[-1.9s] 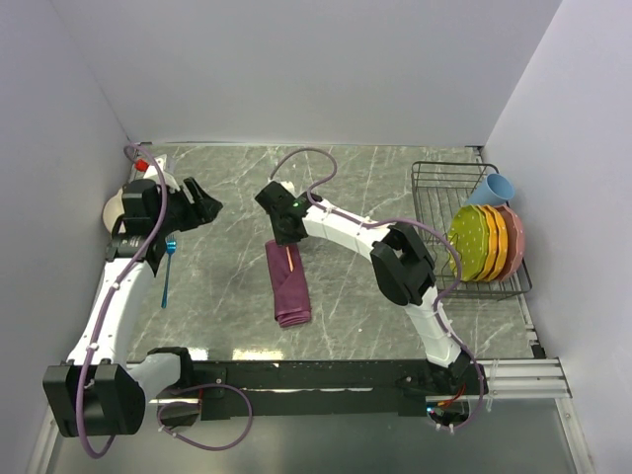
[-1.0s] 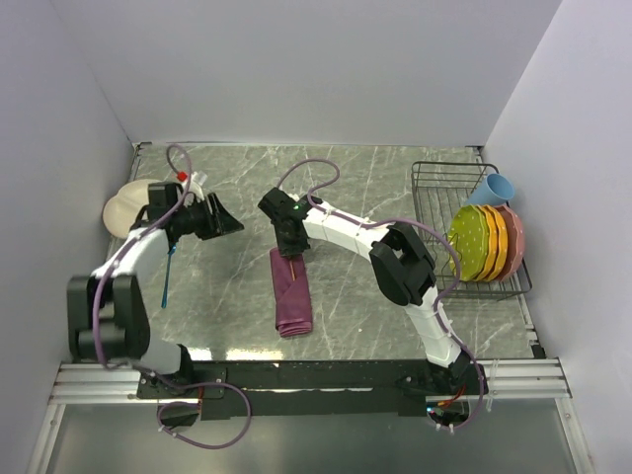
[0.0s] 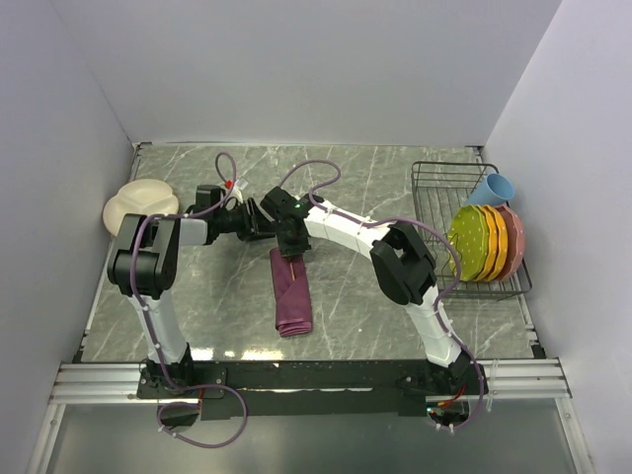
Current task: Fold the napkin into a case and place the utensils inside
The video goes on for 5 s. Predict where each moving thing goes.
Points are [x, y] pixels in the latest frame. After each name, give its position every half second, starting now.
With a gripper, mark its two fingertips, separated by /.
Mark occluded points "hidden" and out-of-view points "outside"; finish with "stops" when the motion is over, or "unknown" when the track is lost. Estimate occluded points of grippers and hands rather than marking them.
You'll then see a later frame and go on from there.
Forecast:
blue fork: hidden hidden hidden hidden hidden hidden hidden [168, 272] [168, 271] [169, 269] [177, 260]
robot's left gripper: [275, 235]/[280, 231] [282, 235]/[284, 233] [283, 234]/[284, 233] [286, 238]/[286, 237] [287, 241]/[288, 241] [290, 249]/[291, 249] [285, 254]/[292, 252] [168, 202]/[185, 201] [155, 267]/[168, 265] [161, 263]/[170, 262] [173, 255]/[179, 254]
robot's right gripper: [291, 259]/[291, 259] [291, 260]/[291, 260] [288, 257]/[295, 255] [291, 247]/[312, 245] [298, 242]/[319, 241] [300, 240]/[320, 240] [301, 238]/[321, 238] [302, 224]/[327, 219] [302, 214]/[327, 207] stops

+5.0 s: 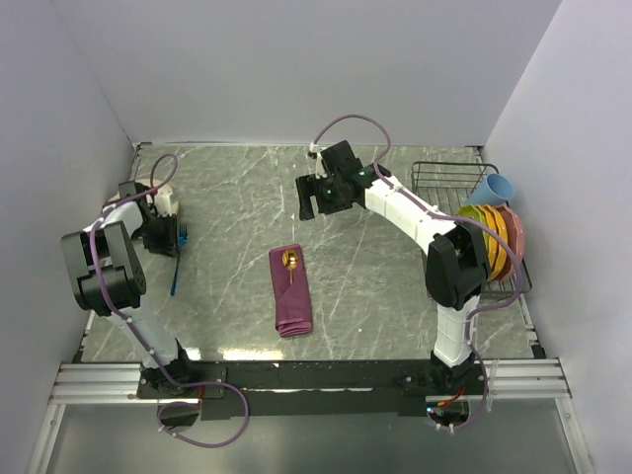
blue fork: [178, 260] [177, 260] [176, 260] [176, 260] [198, 234] [224, 213] [240, 209] [253, 205] [255, 206] [260, 215] [257, 216]
robot's left gripper: [173, 254]/[179, 254] [182, 252]/[187, 252] [175, 247]/[185, 246] [174, 251]/[182, 251] [201, 224]/[201, 224] [242, 187]/[242, 187] [252, 193]/[252, 193] [250, 196]/[250, 196] [253, 197]/[253, 197] [204, 169]/[216, 166] [229, 177]/[236, 181]
robot's right gripper: [302, 217]/[326, 211] [301, 217]/[326, 211] [300, 216]/[325, 210] [299, 217]/[324, 210] [287, 216]/[306, 212] [243, 226]/[257, 224] [247, 228]/[256, 227] [256, 212]/[270, 208] [257, 223]/[257, 223] [259, 233]/[259, 233] [254, 236]/[254, 236]

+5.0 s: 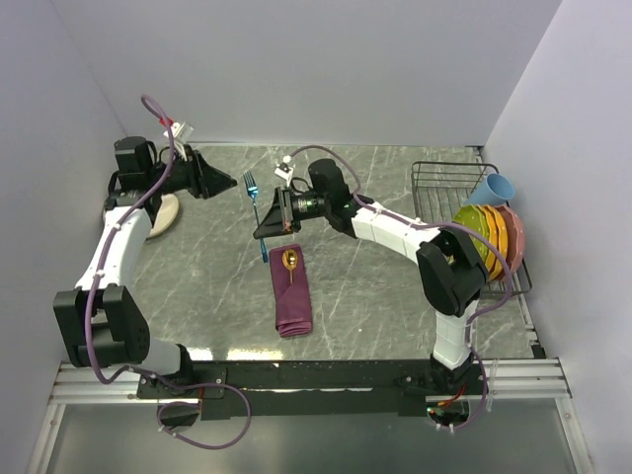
blue fork: [257, 216] [255, 214] [263, 216] [266, 248] [267, 252] [277, 244] [280, 242] [283, 238] [280, 239] [276, 244] [271, 254]
robot's left gripper: [230, 177]/[236, 181] [239, 176]/[244, 179] [246, 175]/[246, 175] [255, 212]/[255, 212] [260, 216]/[260, 216] [266, 204]/[266, 204] [258, 196]/[263, 198] [268, 212]/[277, 210] [277, 224]/[281, 223] [274, 225]/[274, 225] [269, 241]/[269, 241]
robot's right gripper: [254, 235]/[254, 235] [252, 234]/[252, 234] [252, 236]/[252, 236] [275, 234]/[284, 237] [286, 241]/[294, 242] [267, 245]/[272, 245] [273, 250]/[273, 250] [276, 241]/[276, 241] [271, 245]/[271, 245] [272, 246]/[282, 245] [297, 233]/[308, 234]

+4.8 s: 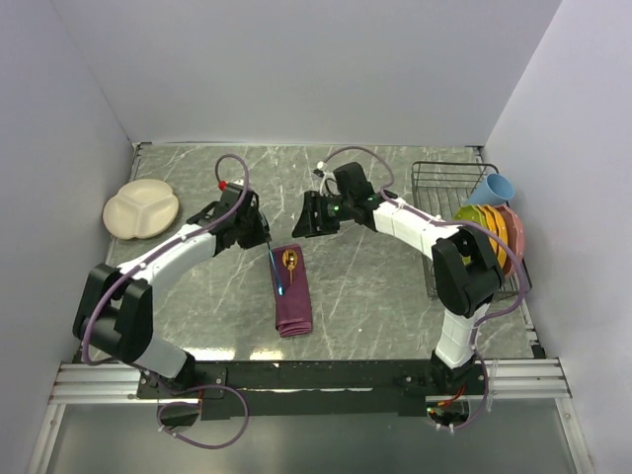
blue fork: [272, 254] [271, 254] [274, 253] [278, 258] [279, 262] [279, 267] [279, 271] [280, 275] stops
robot's left gripper: [269, 238]/[269, 238] [269, 241]/[269, 241] [274, 244]/[274, 244] [278, 251]/[278, 251] [281, 263]/[281, 263] [280, 271]/[280, 271] [281, 275]/[281, 275] [282, 279]/[282, 279] stops
robot's right gripper: [292, 235]/[304, 235] [301, 237]/[312, 237] [304, 236]/[315, 236] [306, 243]/[317, 244] [306, 241]/[317, 241] [305, 240]/[316, 240] [305, 238]/[316, 239] [306, 242]/[317, 242] [297, 252]/[306, 252] [297, 260]/[298, 260] [297, 259]/[297, 259]

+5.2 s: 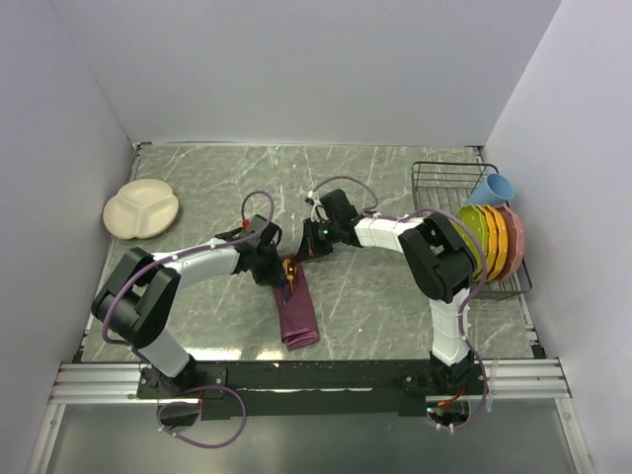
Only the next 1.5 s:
purple folded napkin: [295, 301] [297, 300] [299, 291] [301, 283]
gold spoon: [291, 279] [292, 278] [300, 271] [307, 263]
blue fork: [282, 279] [283, 280] [290, 274] [296, 269]
robot's left gripper: [283, 283]/[284, 283] [279, 286]/[286, 284] [253, 263]/[274, 254] [216, 202]/[245, 193]
robot's right gripper: [297, 258]/[297, 258] [297, 258]/[297, 258] [303, 254]/[303, 254] [318, 242]/[333, 243]

